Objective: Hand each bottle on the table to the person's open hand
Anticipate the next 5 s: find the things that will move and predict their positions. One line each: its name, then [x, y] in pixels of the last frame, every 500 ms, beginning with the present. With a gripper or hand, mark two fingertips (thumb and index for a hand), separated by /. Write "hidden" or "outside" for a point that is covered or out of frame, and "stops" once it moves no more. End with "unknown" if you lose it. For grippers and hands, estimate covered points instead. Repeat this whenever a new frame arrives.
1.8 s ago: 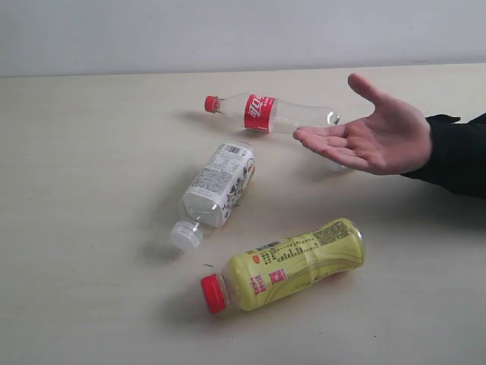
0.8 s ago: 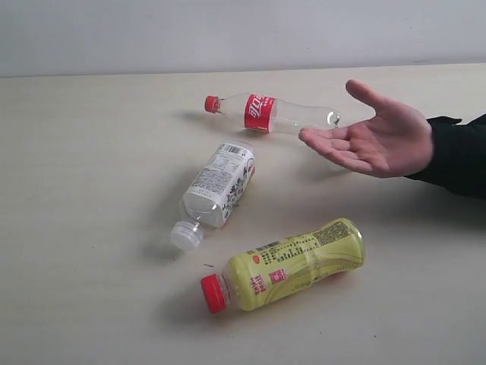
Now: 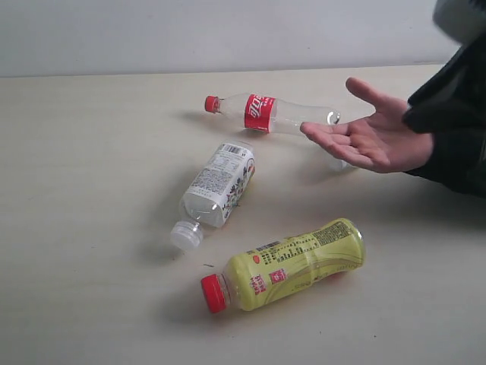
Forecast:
yellow bottle with red cap: [287, 265] [287, 265] [287, 265] [287, 265] [295, 269] [302, 272] [353, 165] [392, 101] [389, 113] [375, 125] [370, 127]
person's hand: [349, 81]/[302, 125] [348, 81]/[302, 126] [347, 82]/[302, 127] [346, 83]/[302, 128] [345, 85]/[302, 130] [344, 88]/[301, 132] [347, 87]/[300, 134] [352, 83]/[302, 129] [359, 76]/[306, 117] [366, 71]/[308, 108] [367, 71]/[307, 104]
robot's right gripper: [416, 116]/[421, 101] [332, 257]/[324, 196] [295, 294]/[271, 229] [282, 296]/[256, 229] [283, 309]/[259, 248] [286, 309]/[265, 256] [276, 245]/[293, 184] [367, 60]/[425, 49] [348, 107]/[399, 102] [335, 107]/[382, 108] [331, 106]/[377, 108]

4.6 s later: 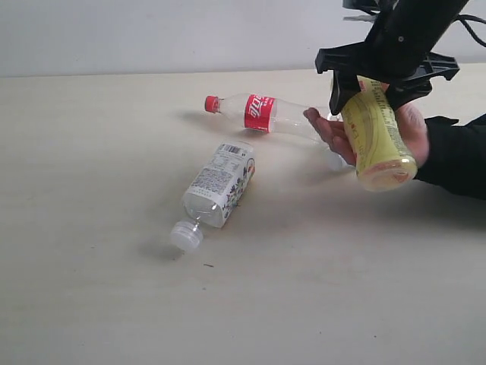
yellow bottle with red cap: [372, 129] [369, 126] [366, 121] [363, 116] [375, 105] [447, 51] hidden hidden hidden hidden hidden
person's hand: [366, 75]/[306, 111] [368, 70]/[307, 103] [370, 68]/[312, 96] [372, 66]/[318, 90] [385, 50]/[338, 76] [439, 5]/[402, 12] outside outside outside outside outside
robot's right gripper: [333, 109]/[380, 110] [330, 106]/[377, 108] [326, 104]/[379, 106] [328, 95]/[382, 97] [346, 41]/[399, 42] [415, 0]/[415, 0] [455, 101]/[455, 101] [454, 158]/[454, 158] [468, 156]/[468, 156] outside outside

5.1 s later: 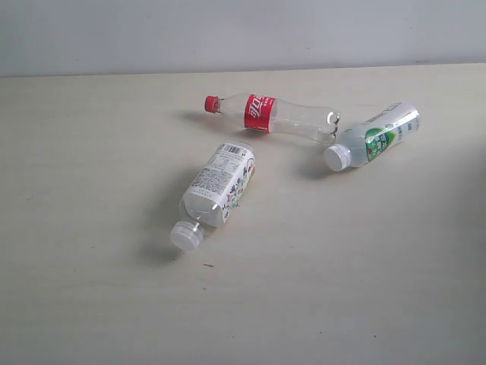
person's hand: outside outside [351, 81]/[299, 135] [351, 87]/[297, 148] [350, 93]/[295, 161] [350, 96]/[295, 161] [350, 96]/[296, 156] [350, 97]/[297, 156] [349, 98]/[298, 159] stops
robot's right gripper: outside outside outside outside outside outside outside [219, 107]/[267, 110] [187, 150]/[246, 164] [188, 165]/[244, 179] [197, 174]/[239, 183]

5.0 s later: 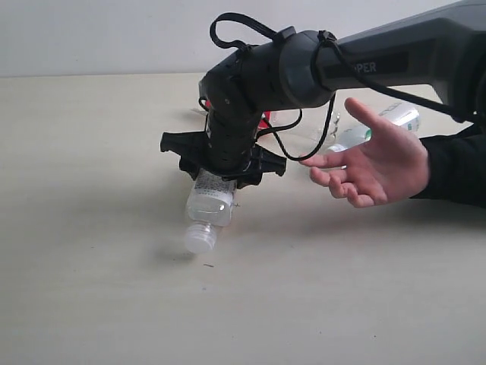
clear bottle with white label: [213, 192] [205, 177] [209, 132] [284, 92] [393, 92] [391, 154] [385, 159] [380, 164] [380, 158] [456, 87] hidden
person's hand: [348, 100]/[300, 161] [346, 102]/[300, 159] [347, 102]/[298, 157] [347, 101]/[299, 157] [352, 97]/[297, 146] [365, 95]/[303, 132] [368, 98]/[310, 131] [371, 102]/[317, 131] [377, 99]/[331, 122] [427, 17]/[419, 59] outside
robot's right gripper: [197, 174]/[239, 183] [188, 168]/[231, 173] [164, 97]/[217, 99] [237, 69]/[294, 53] [346, 75]/[405, 58] [346, 136]/[396, 124] [338, 152]/[385, 141] [330, 153]/[398, 136] [336, 115]/[411, 98] outside outside

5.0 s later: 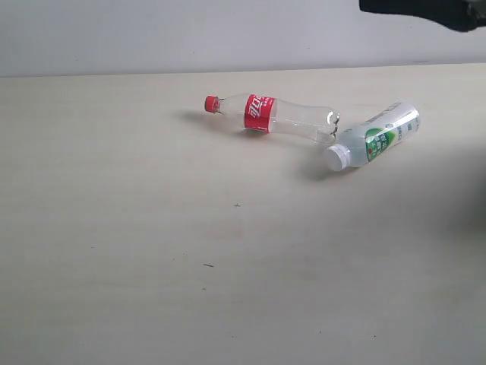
person's hand: outside outside outside outside outside outside outside outside [340, 116]/[300, 162] [340, 120]/[303, 166] [339, 126]/[306, 171]
robot's right gripper: outside [430, 55]/[430, 55] [417, 194]/[418, 194] [428, 228]/[428, 228] [433, 222]/[433, 222] [433, 222]/[433, 222] [433, 222]/[433, 221] [433, 222]/[433, 221] outside outside outside

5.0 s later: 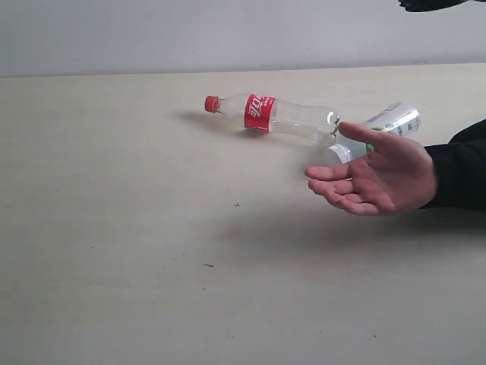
clear cola bottle with red label: [275, 116] [275, 116] [275, 116] [275, 116] [275, 116] [275, 116] [275, 116] [275, 117] [275, 111] [286, 79] [343, 46]
person's hand: [339, 126]/[306, 171] [341, 129]/[306, 173] [339, 130]/[304, 173] [337, 137]/[304, 174] [336, 138]/[306, 173] [338, 139]/[308, 173] [338, 140]/[309, 174] [338, 140]/[309, 174] [338, 141]/[308, 174] [337, 140]/[307, 173] [338, 132]/[304, 158]
robot's right gripper: outside outside [339, 28]/[340, 27] [323, 38]/[337, 13] [284, 98]/[291, 65] [266, 115]/[271, 79] [264, 122]/[272, 86] [271, 127]/[281, 92] [273, 133]/[281, 107] [263, 67]/[285, 43] [305, 50]/[343, 34]

